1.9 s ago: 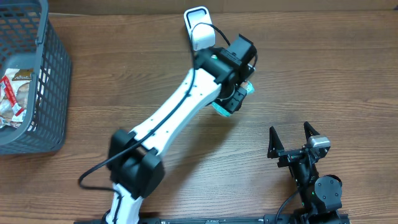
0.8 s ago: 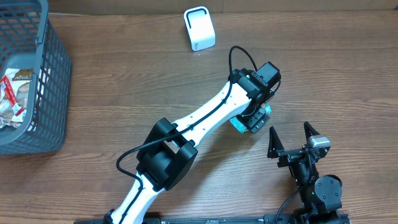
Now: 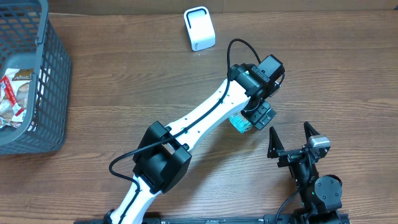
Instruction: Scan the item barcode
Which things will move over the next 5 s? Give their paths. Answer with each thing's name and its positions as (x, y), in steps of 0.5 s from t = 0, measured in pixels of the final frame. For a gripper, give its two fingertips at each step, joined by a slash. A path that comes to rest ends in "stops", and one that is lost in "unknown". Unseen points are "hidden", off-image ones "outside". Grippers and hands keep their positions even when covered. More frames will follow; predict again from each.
small orange tissue pack: hidden (245, 109) (245, 109) (245, 109) (245, 109) hidden (233, 101) (216, 104) (201, 119) (195, 123) (195, 123)
robot's left gripper: (240, 103)/(263, 122) (239, 99)/(262, 118) (237, 93)/(259, 110) (238, 95)/(258, 110) (238, 98)/(256, 112) (242, 103)/(253, 111) (241, 101)/(246, 104) (208, 93)/(214, 96) (197, 120)/(201, 121) (192, 123)/(198, 124) (189, 124)/(202, 126)

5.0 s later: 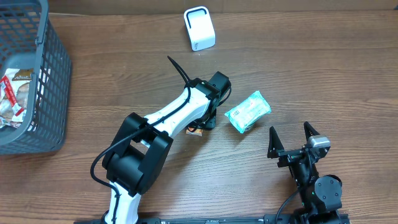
robot's left gripper: (189, 124)/(202, 126) (183, 122)/(208, 124) (173, 93)/(202, 93) (177, 86)/(177, 86) (174, 91)/(178, 90) (180, 114)/(188, 114) (193, 92)/(217, 99) (234, 91)/(255, 115) (239, 101)/(254, 120) stops

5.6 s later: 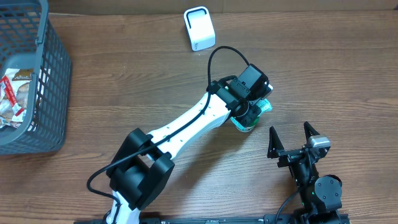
teal wipes packet: (250, 111) (228, 112) (215, 128) (210, 134) stops
robot's left gripper: (244, 108)/(253, 116) (217, 111)/(228, 115) (207, 129)/(219, 130) (207, 122)/(230, 126) (236, 98)/(258, 116) (241, 111)/(255, 127) (242, 115)/(254, 123) (237, 119)/(257, 123) (230, 110)/(260, 117) (172, 86)/(196, 90) (162, 105)/(181, 109)

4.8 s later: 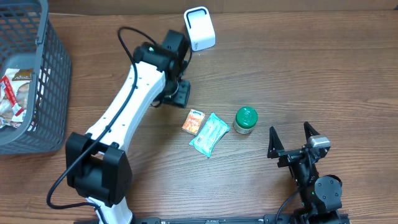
cream and brown snack bag: (19, 99) (19, 99) (19, 99) (19, 99) (19, 99) (19, 99) (19, 99) (19, 99) (18, 99) (12, 85) (18, 55)
red and white stick packet: (11, 96) (11, 96) (11, 96) (11, 96) (11, 96) (11, 96) (11, 96) (11, 96) (12, 97) (9, 88) (17, 70)
robot's left gripper: (163, 98)/(182, 102) (120, 49)/(155, 49) outside/(1, 26) outside outside/(30, 100) (8, 111)/(38, 99) (5, 102)/(35, 91) (12, 105)/(39, 93) (24, 99)/(27, 98) (20, 95)/(22, 94) outside

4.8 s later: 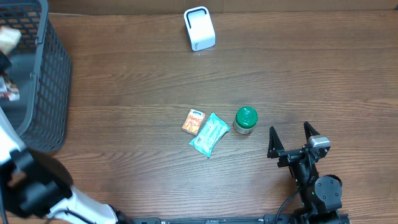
cream and brown snack bag: (3, 63) (40, 44) (118, 92) (152, 117) (154, 126) (157, 135) (157, 136) (155, 137) stops
red and white stick packet: (2, 75) (39, 62) (113, 103) (147, 123) (154, 128) (161, 133) (160, 134) (159, 135) (157, 136) (154, 139) (148, 141)
robot's left gripper: outside (30, 40)/(32, 38) (128, 90)/(130, 89) (155, 127)/(156, 127) (158, 138)/(160, 137) (157, 137)/(168, 134) (154, 129)/(171, 127) (155, 134)/(170, 132) (157, 138)/(164, 137) (159, 139)/(159, 139) (148, 146)/(149, 146)

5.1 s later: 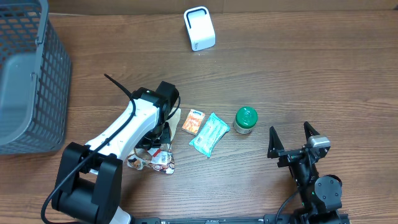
cream and brown snack bag: (154, 139) (154, 139) (154, 139) (154, 139) (154, 139) (154, 139) (157, 137) (162, 134) stops
red and white stick packet: (146, 141) (144, 140) (142, 140) (142, 138) (141, 135) (145, 139) (149, 142) (155, 136) stops
robot's left gripper: (148, 147)/(149, 147) (129, 142)/(142, 138) (134, 144)/(149, 137) (144, 145)/(145, 144) (140, 132)/(140, 132) (150, 148)/(150, 148) (152, 144)/(153, 144) (157, 143)/(158, 143) (154, 138)/(155, 138) (146, 141)/(162, 142) (145, 110)/(170, 111)

